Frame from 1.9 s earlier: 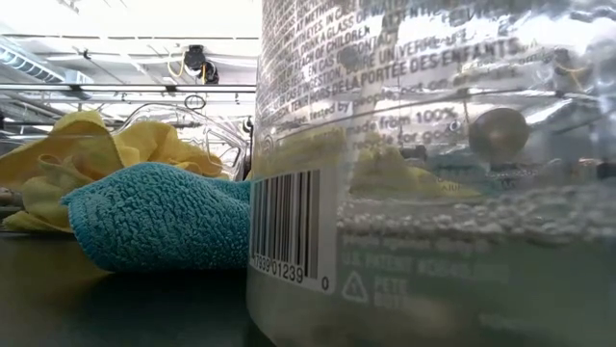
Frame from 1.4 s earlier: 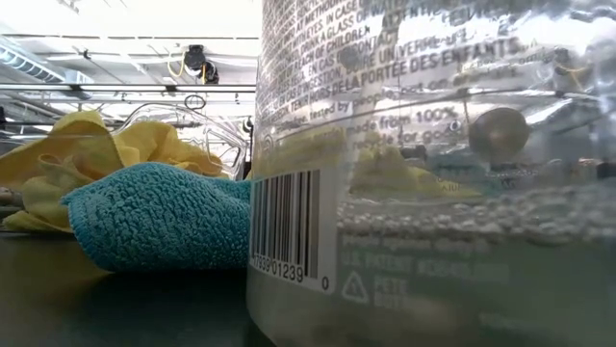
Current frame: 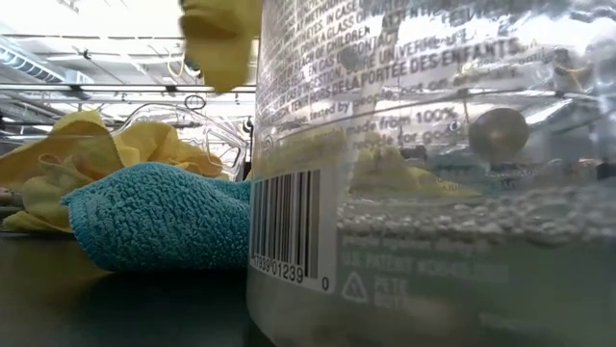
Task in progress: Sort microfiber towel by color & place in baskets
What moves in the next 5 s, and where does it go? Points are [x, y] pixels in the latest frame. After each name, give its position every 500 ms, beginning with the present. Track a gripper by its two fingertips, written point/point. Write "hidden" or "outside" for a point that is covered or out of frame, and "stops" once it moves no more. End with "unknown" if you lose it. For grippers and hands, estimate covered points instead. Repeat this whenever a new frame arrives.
yellow microfiber towel: [227, 29] [160, 82] [101, 130] [91, 164] [80, 148] [75, 133] [82, 120] [82, 125] [79, 141] [73, 158] [65, 159]
clear plastic basket: [120, 175] [120, 175] [118, 175] [117, 175] [111, 175] [106, 174] [106, 174] [106, 174] [105, 174] [102, 174] [98, 173]
robot's left gripper: outside [164, 49]/[163, 48] [105, 139]/[104, 138] [70, 204]/[69, 203] [67, 205]/[59, 198] [52, 142]/[28, 115] [42, 90]/[13, 57] [137, 77]/[113, 51] [120, 136]/[108, 130] [101, 190]/[96, 188] [119, 168]/[113, 162]
robot's right gripper: outside outside outside outside outside outside outside outside outside outside [403, 21]/[394, 43]

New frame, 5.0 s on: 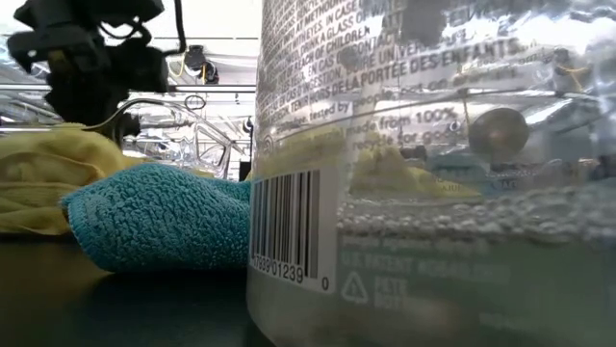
yellow microfiber towel: [65, 159] [79, 147] stops
teal microfiber towel: [570, 185] [570, 185] [570, 185] [570, 185] [568, 182] [529, 139] [504, 103] [500, 89] [497, 88] [493, 119] [490, 165]
robot's left gripper: [119, 168]/[113, 162] [150, 121]/[138, 99] [185, 58]/[171, 26] [192, 42]/[179, 9] [191, 43]/[178, 9] [194, 11]/outside outside stops
robot's right gripper: [403, 21]/[394, 43] [503, 113]/[487, 126] outside/[614, 197] [606, 226]/[595, 227] [596, 239]/[594, 239] [549, 164]/[549, 165] [488, 64]/[488, 64] [487, 45]/[487, 45] [486, 54]/[486, 54] [477, 83]/[477, 83] [476, 152]/[476, 152]

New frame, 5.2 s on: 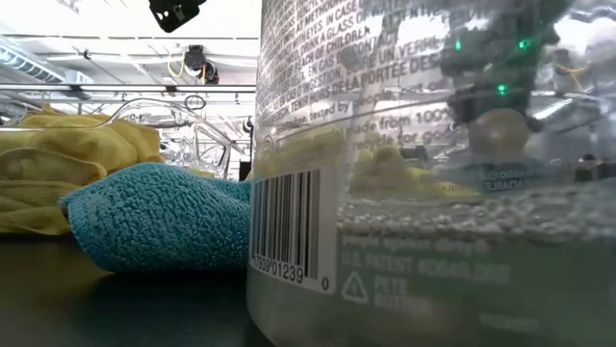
robot's left gripper: outside outside outside outside [209, 7]/outside stops
robot's right gripper: [485, 173]/[485, 173] [497, 204]/[497, 204] [490, 200]/[497, 201] [451, 151]/[464, 156] [416, 72]/[424, 87] outside/[426, 30] outside/[461, 8] [545, 45]/[513, 86] [478, 162]/[461, 171] [415, 146]/[400, 158] [412, 230]/[404, 231]

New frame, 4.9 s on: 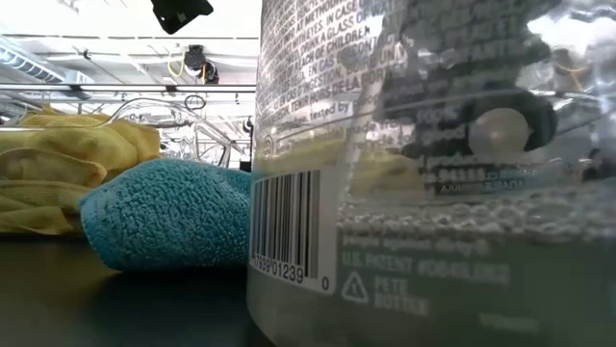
yellow microfiber towel: [354, 175] [358, 159] [390, 111] [403, 82] [393, 54] [382, 46] [373, 43] [351, 39] [279, 31] [157, 47] [123, 93]
teal microfiber towel: [208, 215] [192, 219] [196, 211] [189, 219] stops
robot's left gripper: [210, 8]/outside [210, 8]/outside outside outside outside outside outside outside outside outside [131, 65]/[131, 65]
robot's right gripper: [415, 235]/[404, 235] [390, 150]/[390, 151] [381, 53]/[381, 53] outside outside outside outside outside outside outside outside

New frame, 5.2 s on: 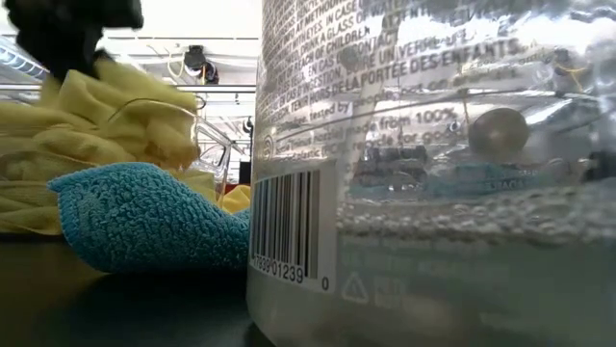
yellow microfiber towel: [77, 154] [69, 177] [66, 173] [64, 168] stops
yellow microfiber towel: [117, 114] [82, 145] [82, 127] [82, 112] [82, 102] [83, 107] stops
teal microfiber towel: [187, 222] [187, 222] [187, 222] [187, 222] [187, 222] [187, 222] [187, 222] [187, 222] [187, 222] [179, 223] [232, 219]
robot's left gripper: [104, 109]/[103, 109] [45, 198]/[45, 198] [34, 193]/[19, 189] [52, 121]/[24, 99] [63, 55]/[34, 20] [100, 16]/outside outside [160, 7]/outside [166, 5]/outside stops
robot's right gripper: outside outside outside outside outside outside [383, 69]/[372, 92] [347, 136]/[332, 148] [340, 216]/[322, 220] [338, 256]/[328, 255] [339, 246]/[338, 246]

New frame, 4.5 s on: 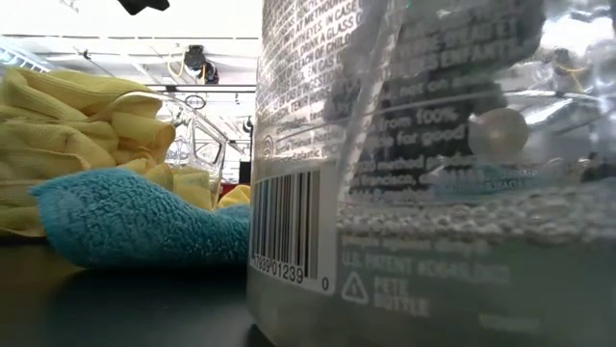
teal microfiber towel: [179, 223] [232, 219] [326, 158] [385, 132] [433, 120] [470, 118] [489, 133] [499, 137] [505, 142] [512, 147] [512, 154]
robot's left gripper: [166, 4]/outside [168, 4]/outside outside outside outside [200, 3]/outside outside [232, 1]/outside [241, 8]/outside [247, 4]/outside [247, 4]/outside
robot's right gripper: [338, 256]/[328, 255] [339, 246]/[338, 246] [347, 137]/[347, 137] [380, 38]/[380, 38] [425, 60]/[425, 60] [451, 91]/[451, 91] [465, 101]/[465, 101] [478, 108]/[478, 108] [489, 143]/[489, 143] [489, 146]/[489, 146] [488, 164]/[488, 164]

